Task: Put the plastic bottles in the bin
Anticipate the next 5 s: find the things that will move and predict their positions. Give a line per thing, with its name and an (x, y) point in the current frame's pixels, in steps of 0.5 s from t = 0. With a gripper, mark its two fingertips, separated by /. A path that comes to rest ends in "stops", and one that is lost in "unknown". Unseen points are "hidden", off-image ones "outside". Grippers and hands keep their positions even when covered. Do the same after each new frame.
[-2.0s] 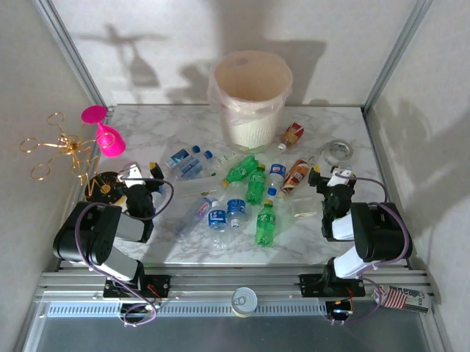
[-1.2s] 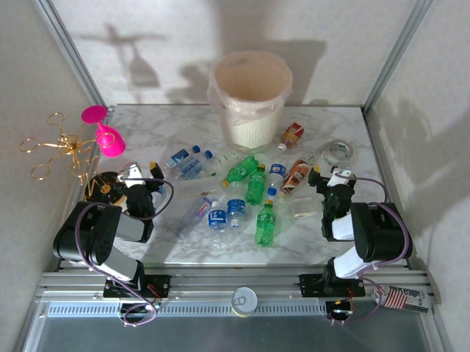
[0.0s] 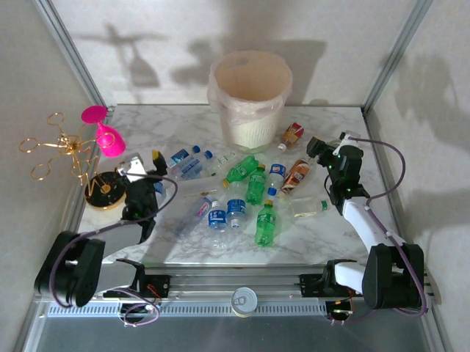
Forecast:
red-label tea bottle: (291, 136) (291, 136) (291, 136) (291, 136) (293, 137) (308, 126) (298, 88) (278, 71) hidden hidden hidden
robot's left gripper: (125, 161)/(152, 152) (145, 160)/(166, 147) (171, 182)/(189, 170) (179, 189)/(196, 178) (181, 188)/(199, 177) (182, 187)/(200, 176) (182, 183)/(200, 172) (174, 190)/(191, 178) (166, 192)/(184, 179) (150, 181)/(168, 166) (138, 180)/(161, 165)
robot's right gripper: (316, 139)/(339, 148) (300, 127)/(317, 138) (290, 128)/(304, 140) (286, 132)/(298, 142) (288, 135)/(297, 142) (302, 124)/(314, 129) (295, 86)/(307, 90) (254, 66)/(265, 68) (241, 67)/(262, 70) (263, 68)/(288, 70) (294, 119)/(320, 128)

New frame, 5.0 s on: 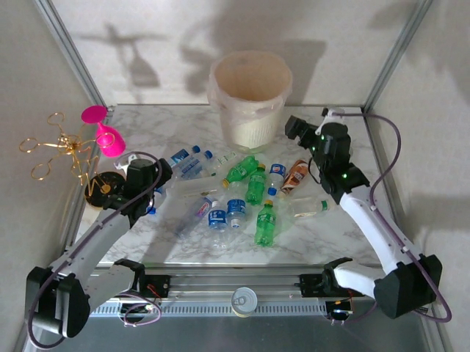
blue-cap water bottle: (156, 193) (156, 193) (154, 191) (152, 186) (151, 181) (171, 150) (208, 101) (238, 70) hidden hidden hidden
robot's left gripper: (138, 179)/(161, 164) (132, 191)/(155, 177) (138, 198)/(159, 185) (144, 197)/(160, 189) (144, 190)/(156, 183) (159, 168)/(168, 161) (209, 104)/(219, 100) (251, 60)/(264, 57) (245, 78)/(264, 73) (248, 75)/(273, 71) (225, 125)/(248, 127)
robot's right gripper: (294, 118)/(319, 127) (295, 155)/(318, 166) (295, 159)/(317, 170) (291, 162)/(313, 171) (287, 162)/(309, 170) (277, 165)/(297, 171) (275, 169)/(295, 175) (275, 172)/(295, 177) (279, 170)/(299, 175) (286, 177)/(308, 186) (298, 183)/(318, 197)

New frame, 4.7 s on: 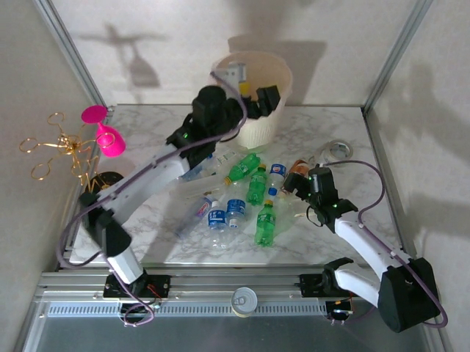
clear bottle with green neck label: (310, 207) (310, 207) (310, 207) (309, 208) (310, 197) (312, 177) (315, 156) (310, 90) (279, 63) hidden hidden
robot's left gripper: (249, 85)/(276, 86) (215, 155)/(238, 154) (217, 178)/(236, 173) (223, 173)/(243, 168) (218, 172)/(238, 165) (215, 172)/(235, 166) (205, 175)/(224, 166) (193, 176)/(209, 166) (185, 179)/(201, 168) (175, 181)/(191, 169) (172, 185)/(187, 172)
robot's right gripper: (291, 180)/(313, 190) (298, 186)/(318, 201) (301, 194)/(319, 211) (301, 201)/(318, 220) (301, 204)/(316, 222) (304, 203)/(314, 214) (308, 152)/(320, 158) (300, 87)/(313, 90) (266, 61)/(279, 62) (246, 73)/(261, 74) (240, 66)/(265, 66)

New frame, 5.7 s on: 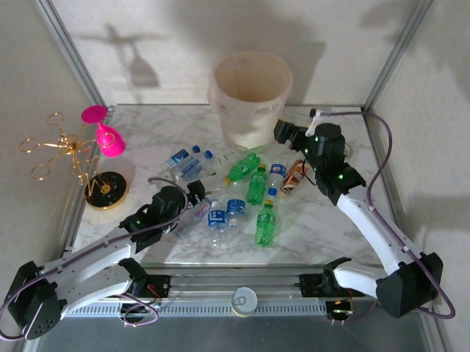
bluish bottle with red lettering: (193, 217) (193, 216) (194, 215) (193, 215) (192, 216) (191, 217) (187, 175) (228, 106) hidden hidden hidden
robot's left gripper: (173, 190)/(196, 182) (179, 205)/(204, 202) (177, 215)/(202, 212) (179, 217)/(202, 215) (180, 218)/(199, 217) (184, 212)/(196, 211) (186, 171)/(195, 168) (223, 95)/(234, 93) (253, 61)/(265, 61) (246, 74)/(269, 74) (242, 68)/(271, 71)
robot's right gripper: (281, 121)/(307, 126) (280, 161)/(303, 170) (278, 160)/(299, 169) (278, 160)/(299, 169) (277, 160)/(298, 169) (277, 160)/(298, 169) (275, 161)/(296, 170) (273, 164)/(292, 172) (276, 166)/(295, 172) (276, 168)/(296, 175) (277, 173)/(298, 181)

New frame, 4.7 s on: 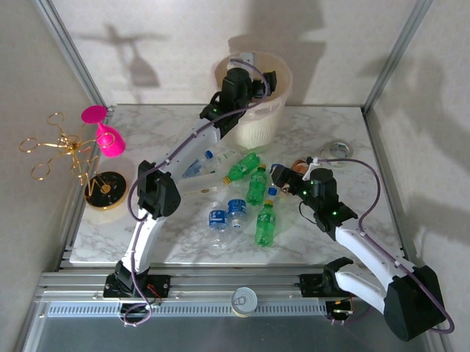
brown coffee bottle: (295, 177) (295, 177) (295, 177) (294, 178) (294, 180) (296, 168) (283, 135) (270, 101) (258, 68) (253, 85) (249, 101)
robot's left gripper: (247, 72)/(271, 72) (229, 82)/(257, 86) (188, 155)/(210, 150) (187, 173)/(205, 164) (190, 171)/(208, 162) (190, 171)/(208, 161) (190, 172)/(206, 162) (195, 175)/(212, 166) (194, 185)/(210, 176) (188, 184)/(204, 175) (188, 186)/(204, 176)
robot's right gripper: (276, 169)/(296, 176) (279, 172)/(300, 181) (285, 158)/(306, 167) (288, 166)/(305, 174) (290, 169)/(303, 176) (292, 156)/(304, 161) (287, 115)/(298, 117) (276, 59)/(288, 60) (251, 55)/(262, 57) (242, 55)/(262, 57) (246, 60)/(270, 60)

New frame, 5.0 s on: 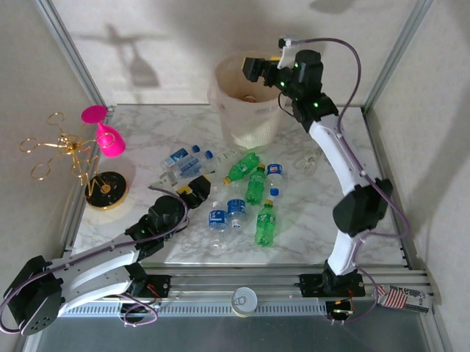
white-cap blue-label water bottle: (217, 224) (217, 224) (217, 224) (217, 224) (214, 221) (211, 217) (184, 183) (203, 117) (236, 69) (257, 75) (256, 89)
robot's left gripper: (188, 186)/(205, 176) (196, 196)/(216, 189) (212, 229)/(236, 231) (207, 232)/(232, 235) (200, 230)/(225, 230) (203, 229)/(218, 229) (185, 193)/(197, 188) (187, 119)/(200, 114) (242, 78)/(257, 76) (249, 85)/(264, 84) (248, 80)/(273, 77)
robot's right gripper: (246, 60)/(270, 60) (263, 131)/(286, 131) (267, 164)/(287, 169) (267, 162)/(287, 168) (267, 159)/(287, 164) (267, 159)/(287, 164) (267, 159)/(286, 164) (265, 163)/(284, 169) (268, 167)/(287, 173) (270, 171)/(289, 176) (270, 173)/(290, 179)

